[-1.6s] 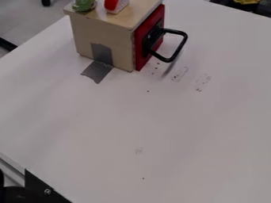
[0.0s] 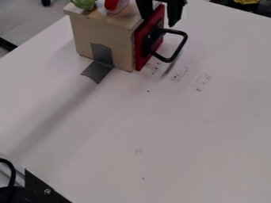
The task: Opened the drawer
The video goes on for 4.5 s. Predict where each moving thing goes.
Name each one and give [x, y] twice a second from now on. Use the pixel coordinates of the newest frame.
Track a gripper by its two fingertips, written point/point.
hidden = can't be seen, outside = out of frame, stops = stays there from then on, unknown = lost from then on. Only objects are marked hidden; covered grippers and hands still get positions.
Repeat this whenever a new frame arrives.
wooden drawer with red front: [130, 31] [130, 31] [130, 31] [130, 31] [131, 31] [136, 33] [157, 42] [171, 47] stops
white toy mushroom: hidden hidden hidden hidden hidden hidden [158, 31] [172, 36] stops
blue cloth: hidden hidden hidden hidden hidden hidden [153, 28] [166, 33] stops
black robot gripper: [146, 19]/[171, 27] [153, 36]/[178, 45] [155, 46]/[180, 56] [159, 59]/[183, 71] [165, 73]/[185, 85] [171, 77]/[183, 83] [195, 88]/[205, 93] [211, 85]/[227, 94] [211, 73]/[240, 87] [212, 78]/[240, 92]

